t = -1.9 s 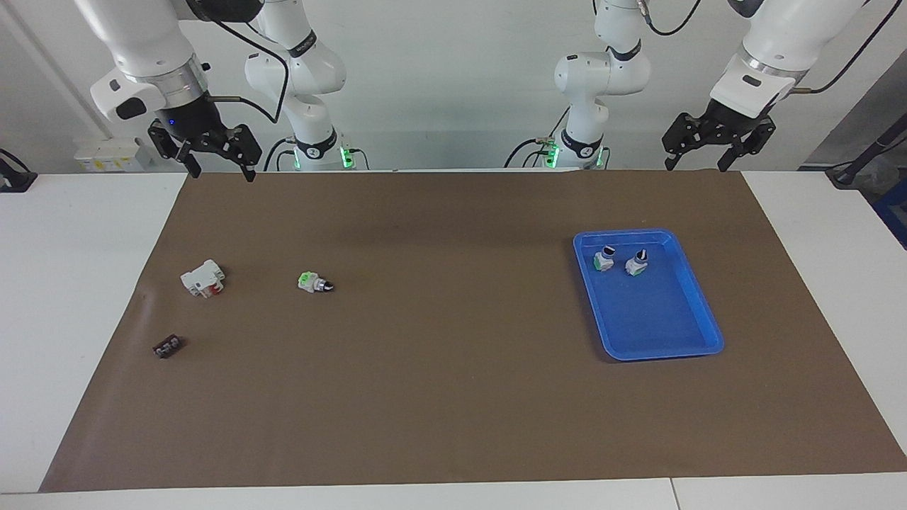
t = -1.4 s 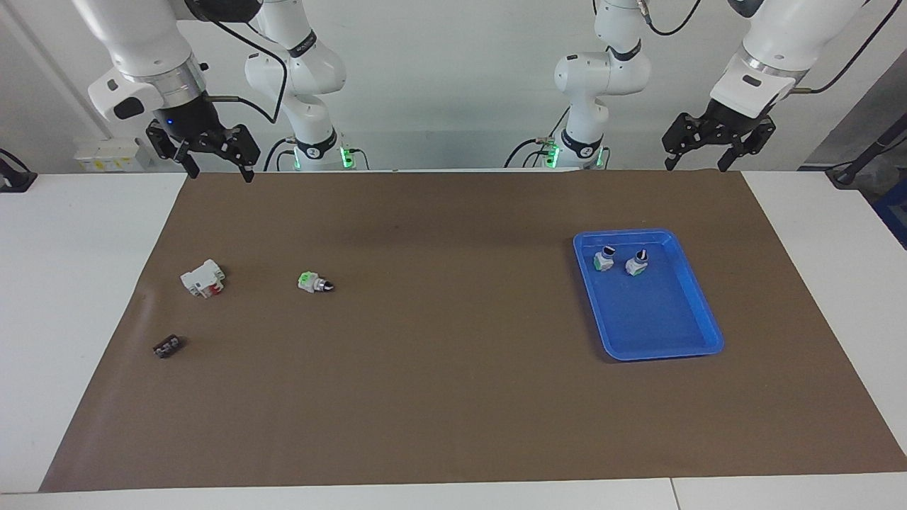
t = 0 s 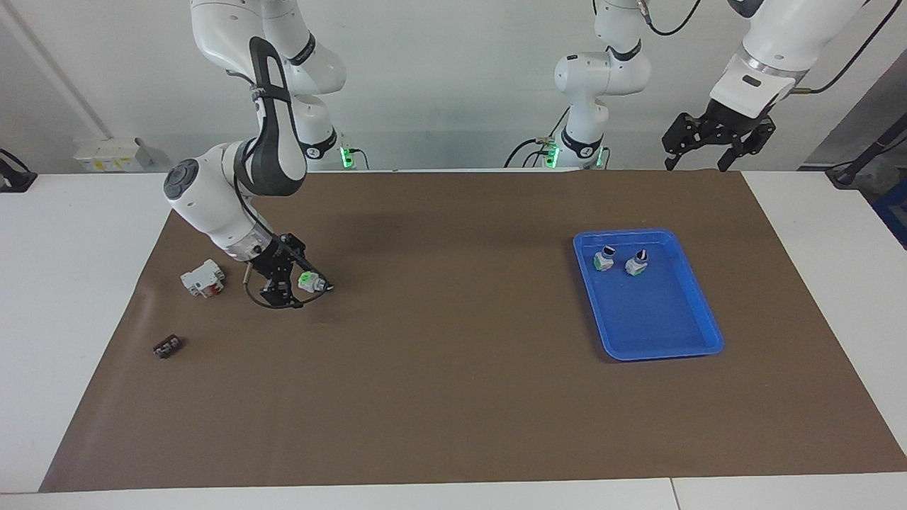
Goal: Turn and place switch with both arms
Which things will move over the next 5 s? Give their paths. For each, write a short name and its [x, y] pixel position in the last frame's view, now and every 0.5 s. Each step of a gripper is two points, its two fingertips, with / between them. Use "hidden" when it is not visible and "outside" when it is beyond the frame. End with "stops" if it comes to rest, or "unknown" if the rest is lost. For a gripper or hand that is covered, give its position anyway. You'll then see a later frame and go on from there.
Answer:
small white and green switch with black knob: [315, 283] [315, 283] [315, 282] [321, 276] [351, 259] [432, 228] [491, 203] [524, 186] [536, 179] [540, 177] [542, 173]
robot's left gripper: [672, 166]/[722, 167] [672, 166]/[722, 167] [672, 166]/[722, 167] [672, 166]/[722, 167] [671, 166]/[720, 167] [645, 163]/[686, 163] [640, 182]/[653, 162] [618, 203]/[604, 168] [606, 195]/[579, 158] [584, 184]/[559, 145] [568, 168]/[555, 142]
robot's right gripper: [310, 272]/[301, 307] [316, 269]/[306, 302] [318, 271]/[312, 296] [323, 271]/[322, 285] [379, 254]/[381, 268] [437, 227]/[439, 241] [498, 203]/[501, 217] [524, 186]/[527, 200] [539, 180]/[541, 193] [541, 178]/[544, 191] [548, 172]/[550, 186]

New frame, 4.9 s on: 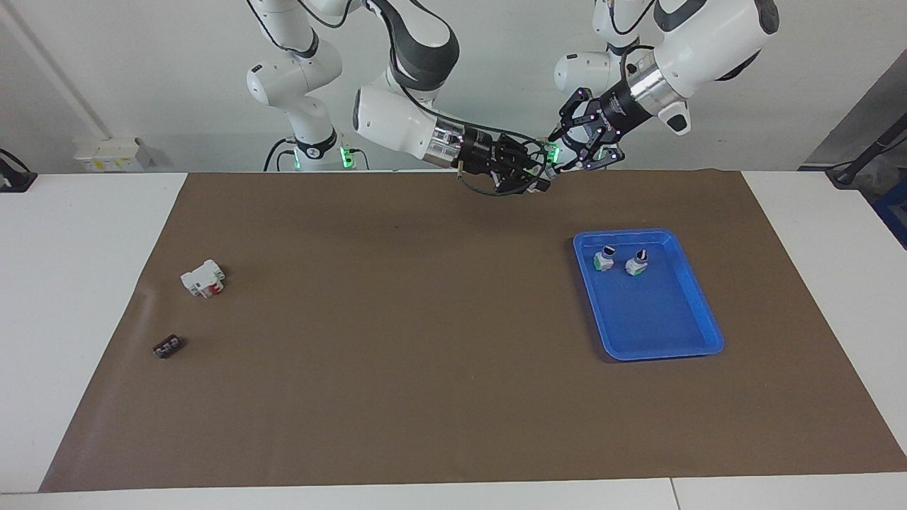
robot's left gripper: [568, 168]/[554, 142] [572, 165]/[559, 141] [575, 168]/[561, 144] [571, 176]/[559, 156] [563, 170]/[560, 165] [563, 169]/[561, 165] [562, 170]/[559, 166] stops

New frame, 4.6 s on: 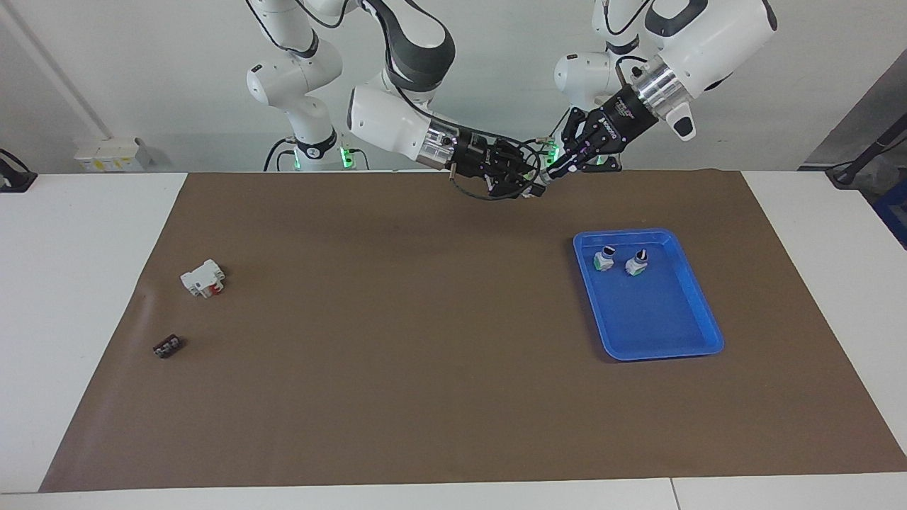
small white and green switch with black knob: [540, 177] [540, 177] [540, 177] [540, 177] [538, 174] [538, 171] [539, 169] [537, 166] [532, 161] [540, 181] [589, 212]
robot's left gripper: [558, 175]/[555, 170] [557, 176]/[554, 170] [557, 175]/[554, 171] [554, 174]/[553, 170] [549, 169]/[550, 167] [547, 166]/[550, 165] [548, 164]/[551, 163] [542, 160]/[545, 160] [531, 153]/[534, 153] [546, 166]/[550, 166] [597, 195]/[601, 195]
robot's right gripper: [544, 178]/[544, 191] [544, 178]/[544, 192] [544, 178]/[544, 192] [542, 178]/[543, 192] [540, 174]/[541, 188] [541, 172]/[542, 186] [542, 170]/[543, 184] [542, 167]/[544, 184] [535, 154]/[539, 181] [509, 151]/[513, 172] [439, 181]/[460, 194]

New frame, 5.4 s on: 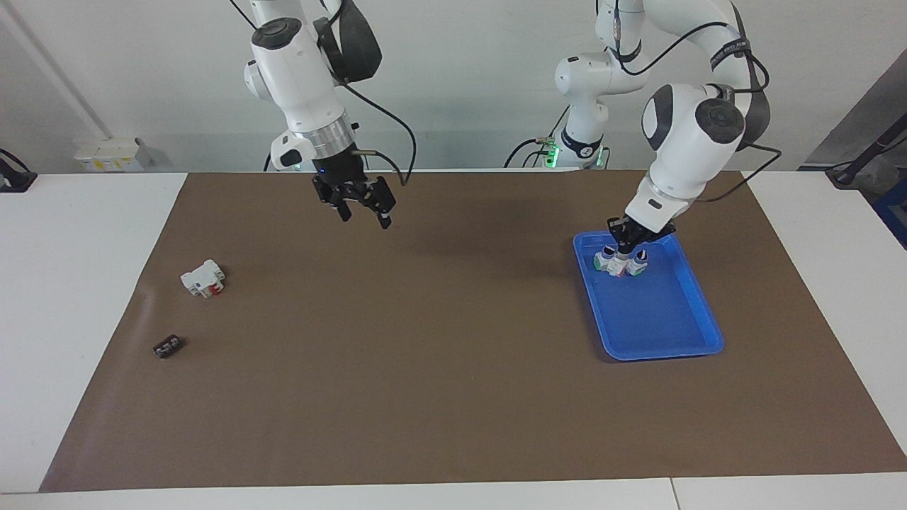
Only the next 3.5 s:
small white and green switch with black knob: [618, 264] [627, 287] stops
robot's left gripper: [624, 249]/[629, 249] [636, 280]/[641, 281] [627, 278]/[660, 286] [636, 244]/[682, 248] [656, 193]/[705, 196] [683, 169]/[734, 171] stops
robot's right gripper: [348, 220]/[385, 227] [242, 210]/[286, 217] [198, 173]/[246, 183] [201, 171]/[250, 180] [203, 171]/[252, 179] [194, 173]/[245, 177] stops

